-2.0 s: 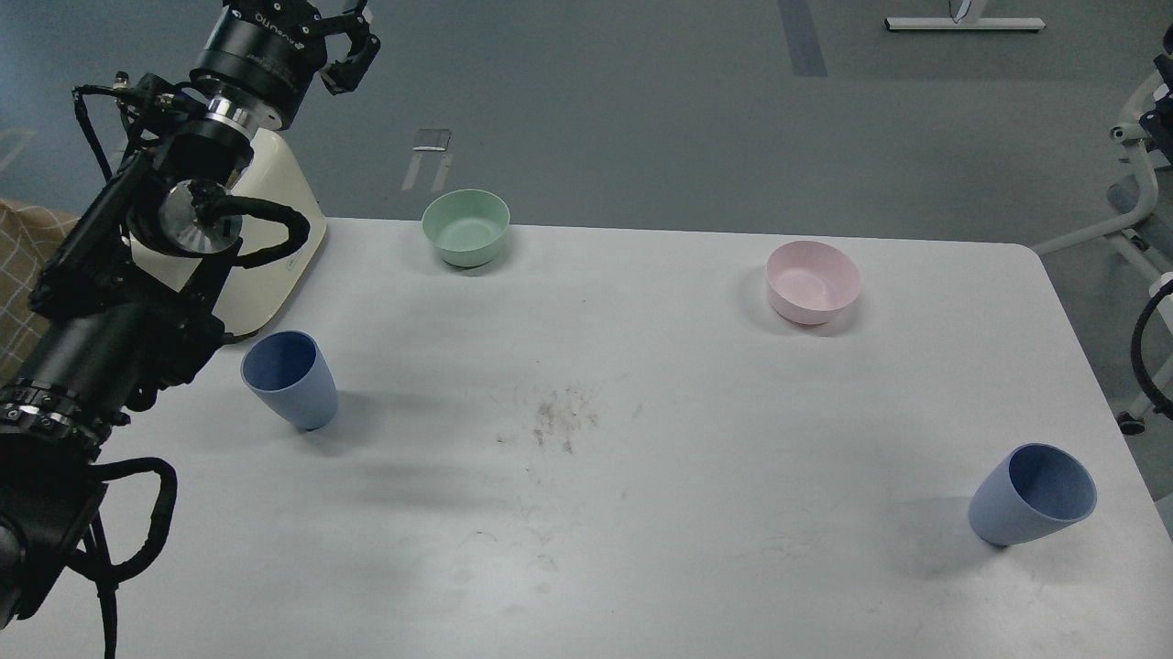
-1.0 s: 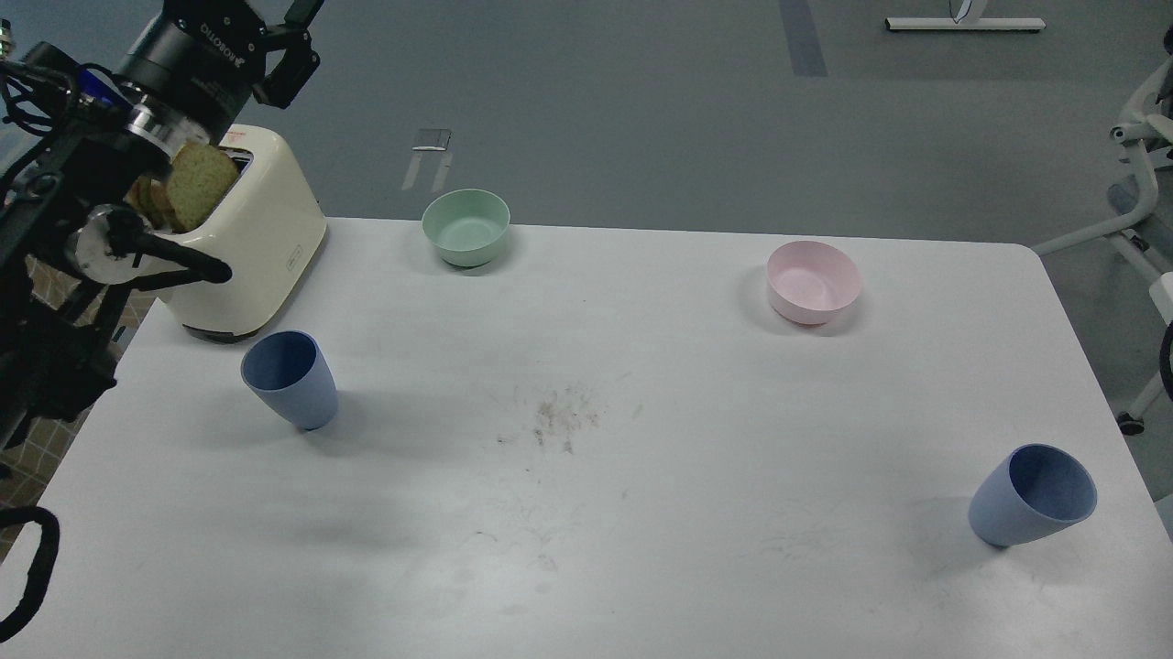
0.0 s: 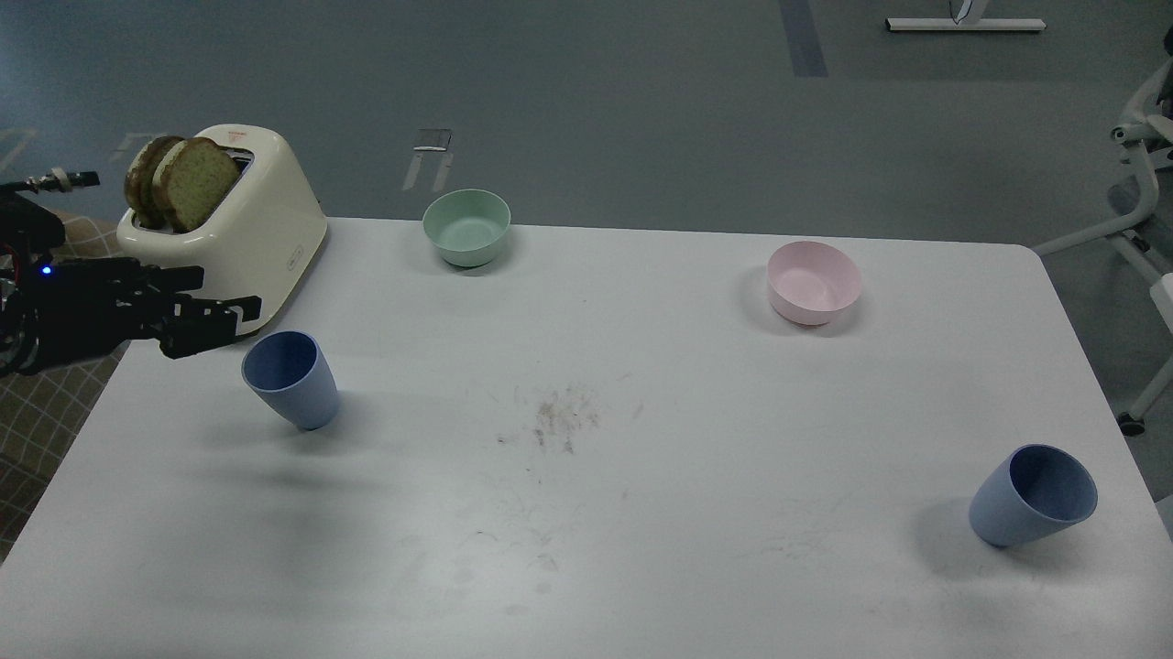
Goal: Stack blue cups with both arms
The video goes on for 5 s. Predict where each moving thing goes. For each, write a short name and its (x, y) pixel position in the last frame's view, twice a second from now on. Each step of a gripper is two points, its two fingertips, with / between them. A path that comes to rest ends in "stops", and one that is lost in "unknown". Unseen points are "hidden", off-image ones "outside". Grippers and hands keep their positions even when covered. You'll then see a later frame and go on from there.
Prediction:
blue cup: (291, 379) (291, 379) (315, 347) (348, 303) (458, 304) (546, 356) (618, 399) (609, 394) stops
left gripper: (258, 308)/(203, 278) (268, 349)/(249, 367) (295, 318)/(274, 337) (319, 272)/(297, 292) (432, 267)/(410, 298) (528, 315)/(505, 350) (607, 355)/(585, 394) (601, 348)/(576, 388) (638, 293)/(598, 256) (545, 170)/(470, 144) (405, 72)/(297, 57)

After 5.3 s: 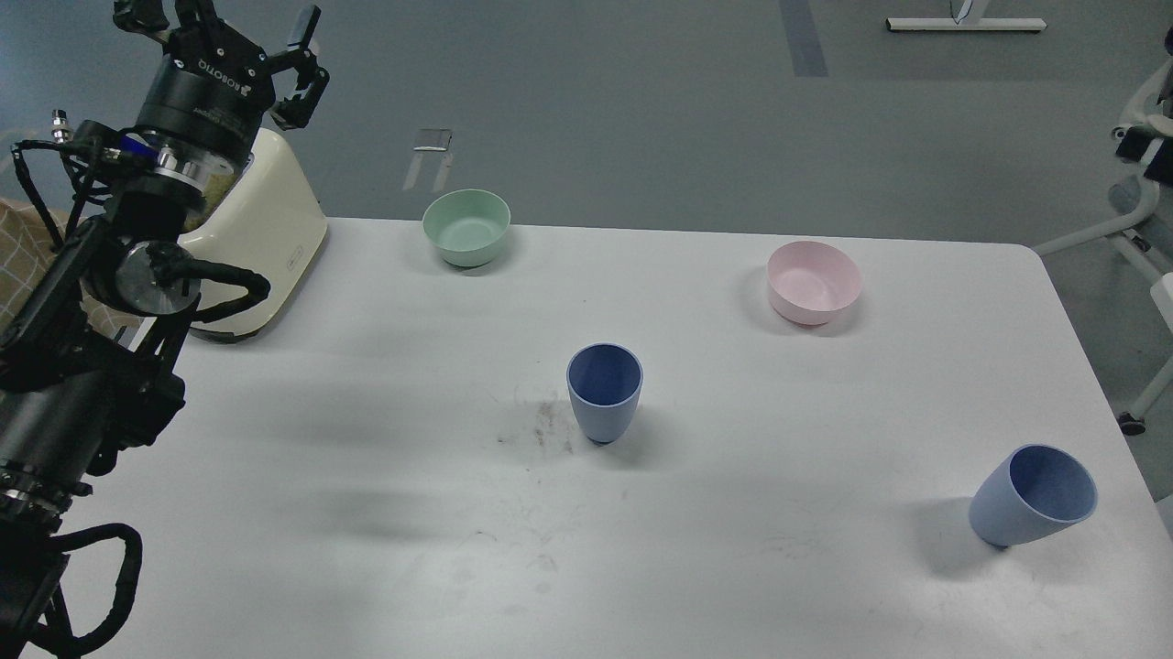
blue cup: (1032, 494) (1032, 494) (1032, 494) (1032, 494) (1032, 494) (1032, 494) (1055, 396) (960, 155) (812, 129) (666, 215) (611, 286)
left gripper: (315, 9)/(185, 0) (322, 6)/(192, 0) (327, 5)/(197, 0) (332, 4)/(202, 0) (332, 6)/(202, 0) (332, 9)/(203, 0) (330, 5)/(202, 0) (336, 8)/(208, 0) stops
right gripper: (1122, 145)/(1149, 168) (1061, 297)/(1082, 318) (1057, 379)/(1075, 399) (1052, 462)/(1069, 480) (1061, 474)/(1080, 493) (1067, 476)/(1088, 498) (1104, 389)/(1124, 403) (1016, 152)/(1038, 165) (862, 117)/(884, 135) (704, 191)/(726, 213) (644, 257)/(664, 280)

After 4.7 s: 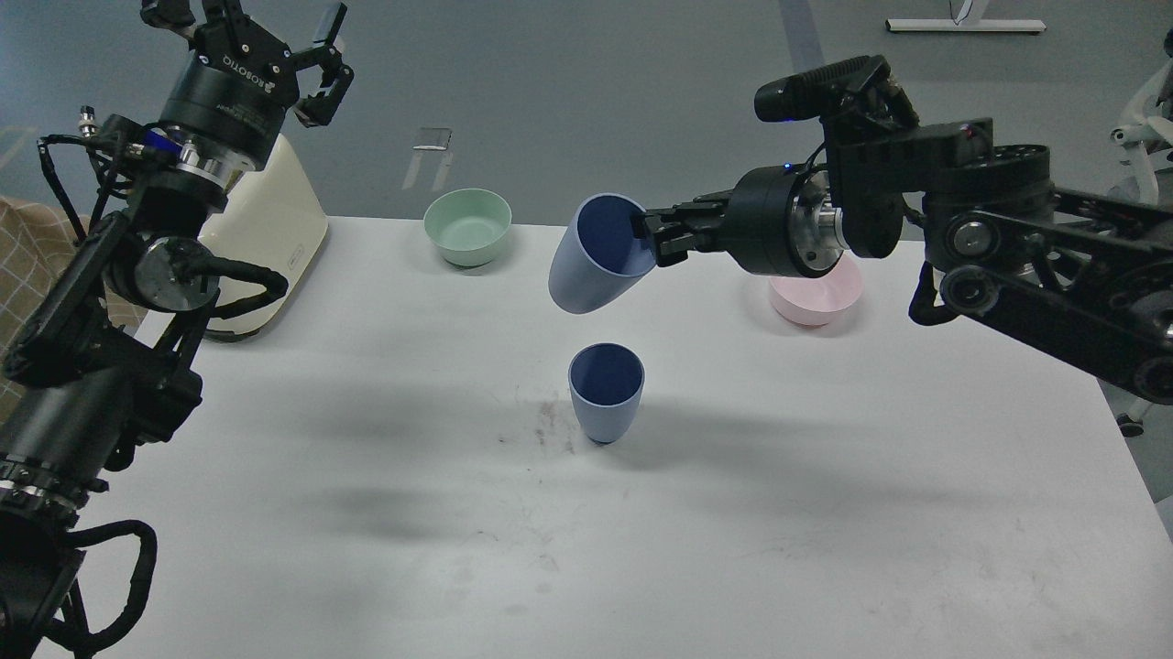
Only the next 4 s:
blue cup: (601, 253) (615, 297) (623, 324) (625, 338) (630, 347) (609, 363) stops
right gripper: (634, 223)/(656, 247) (647, 269)/(666, 292) (654, 296)/(673, 318) (656, 312)/(674, 334) (660, 318)/(678, 340) (653, 315)/(673, 339) (672, 149)/(689, 160) outside outside

